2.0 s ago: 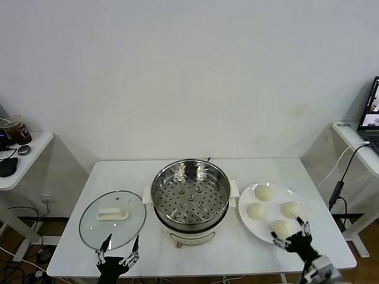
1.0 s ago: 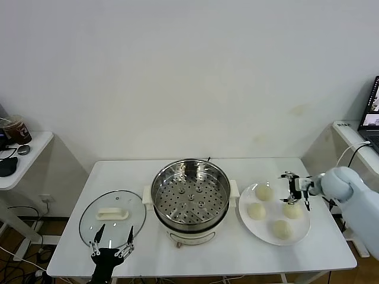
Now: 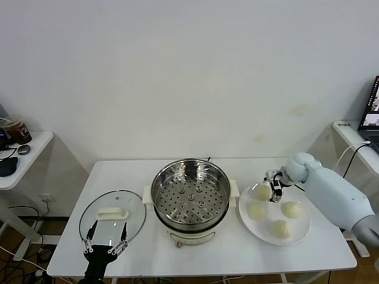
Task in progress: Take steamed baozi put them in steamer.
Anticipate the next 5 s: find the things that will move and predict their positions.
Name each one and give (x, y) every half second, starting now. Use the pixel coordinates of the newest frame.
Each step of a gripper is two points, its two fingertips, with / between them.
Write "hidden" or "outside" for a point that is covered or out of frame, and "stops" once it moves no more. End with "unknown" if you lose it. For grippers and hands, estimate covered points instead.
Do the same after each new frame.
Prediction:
white baozi: (264, 192) (257, 177) (250, 161) (233, 157) (201, 169) (188, 177) stops
robot's left gripper: (96, 220)/(125, 222) (96, 218)/(124, 220) (96, 215)/(124, 217) (86, 213)/(116, 214) (76, 211)/(107, 212) (71, 212)/(103, 212) (70, 211)/(102, 211) (71, 209)/(103, 210) (72, 205)/(104, 206) (70, 206)/(101, 207) (66, 207)/(98, 207)
robot's right gripper: (263, 186)/(266, 201) (263, 185)/(267, 197) (252, 156)/(258, 168) (200, 154)/(211, 165) (181, 172)/(196, 178) (182, 179)/(197, 182) (181, 171)/(202, 177) (225, 159)/(243, 176) (266, 188)/(276, 210) (264, 199)/(272, 220) (253, 203)/(261, 222)

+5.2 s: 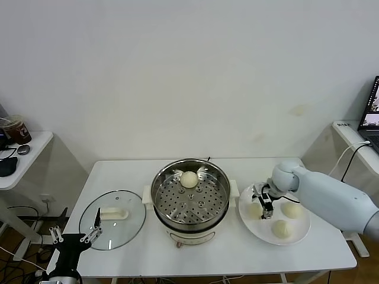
white baozi: (256, 211) (255, 196) (254, 172) (204, 166) (175, 186) (168, 196) stops
robot's left gripper: (65, 207)/(97, 207) (67, 205)/(99, 205) (70, 200)/(102, 201) (66, 197)/(98, 198) (62, 198)/(94, 199) (61, 199)/(93, 199) (65, 195)/(97, 196) (70, 196)/(102, 198) (69, 198)/(101, 200) (66, 200)/(98, 201) (64, 200)/(97, 200)
robot's right gripper: (253, 205)/(259, 220) (258, 198)/(263, 210) (240, 159)/(245, 174) (193, 167)/(197, 182) (173, 184)/(175, 199) (168, 186)/(170, 206) (204, 171)/(209, 192) (265, 188)/(275, 210) (284, 211)/(294, 234) (283, 221)/(292, 242) (283, 225)/(287, 239)

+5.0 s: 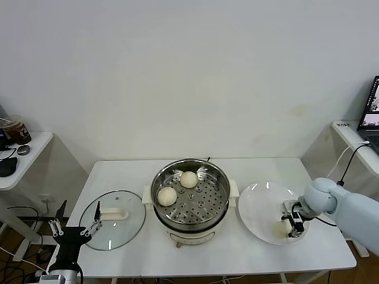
white baozi: (282, 228) (282, 209) (243, 166) (195, 193) (193, 201) (191, 208) stops
white baozi: (291, 209) (291, 209) (291, 209) (291, 209) (291, 209) (291, 209) (291, 209) (291, 209) (290, 206) (289, 203) (287, 199)
robot's left gripper: (64, 200)/(97, 200) (65, 197)/(97, 198) (64, 195)/(97, 196) (56, 196)/(90, 196) (55, 198)/(89, 197) (56, 197)/(90, 197) (61, 194)/(95, 195) (69, 195)/(101, 197) (65, 198)/(98, 200) (63, 200)/(95, 201) (62, 198)/(94, 199)
robot's right gripper: (283, 225)/(287, 239) (279, 195)/(283, 208) (228, 165)/(235, 177) (188, 194)/(199, 201) (185, 210)/(198, 214) (178, 200)/(202, 206) (226, 179)/(246, 196) (284, 193)/(294, 215) (298, 199)/(307, 220) (288, 201)/(294, 217) (286, 197)/(290, 208)

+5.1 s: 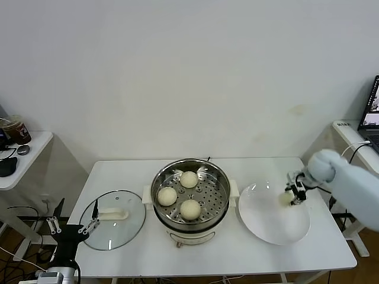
white baozi: (287, 198) (247, 189) (207, 180) (205, 189) stops
robot's left gripper: (63, 197)/(95, 199) (68, 195)/(100, 196) (65, 195)/(97, 196) (62, 196)/(94, 196) (62, 195)/(95, 196) (64, 195)/(96, 195) (68, 199)/(99, 200) (73, 201)/(104, 204) (84, 207)/(101, 219) (102, 206)/(107, 220) (106, 197)/(108, 210)
robot's right gripper: (284, 190)/(288, 202) (240, 159)/(242, 173) (207, 177)/(209, 191) (207, 185)/(209, 198) (208, 180)/(211, 199) (216, 172)/(215, 195) (219, 143)/(208, 166) (265, 161)/(242, 173) (322, 196)/(293, 199) (338, 208)/(307, 208) (334, 212)/(303, 212)

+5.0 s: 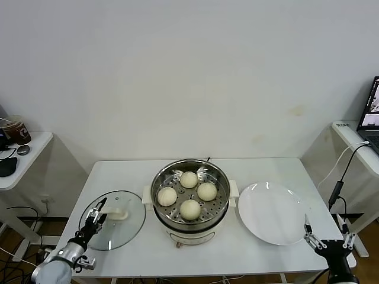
glass lid with white handle: (113, 220) (113, 220) (104, 215) (98, 206) (108, 187) (155, 183) (183, 187) (190, 190) stops
robot's left gripper: (106, 197)/(108, 210) (107, 197)/(108, 205) (105, 199)/(105, 200) (83, 187)/(84, 189) (95, 162)/(97, 163) (148, 158)/(149, 160) (181, 161)/(181, 163) (188, 167)/(188, 169) (186, 167)/(187, 169) (183, 166)/(185, 173) (178, 172)/(193, 190)
robot's right gripper: (334, 212)/(303, 212) (328, 213)/(298, 214) (320, 215)/(291, 217) (307, 220)/(280, 224) (296, 221)/(270, 226) (291, 221)/(266, 225) (289, 222)/(264, 226) (287, 222)/(262, 227) (286, 223)/(262, 228) (285, 224)/(260, 229) (282, 224)/(257, 230)

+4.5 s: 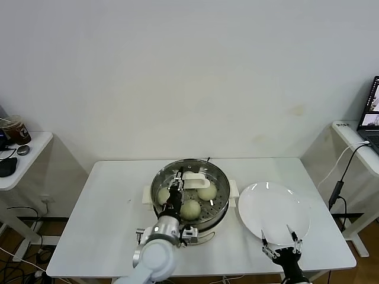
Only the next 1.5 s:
robot's left gripper: (183, 166)/(185, 173) (178, 172)/(193, 190) (131, 207)/(161, 216) (110, 244)/(138, 246)
robot's right gripper: (285, 224)/(260, 229) (282, 224)/(257, 230) (276, 228)/(252, 233) (270, 237)/(246, 243)

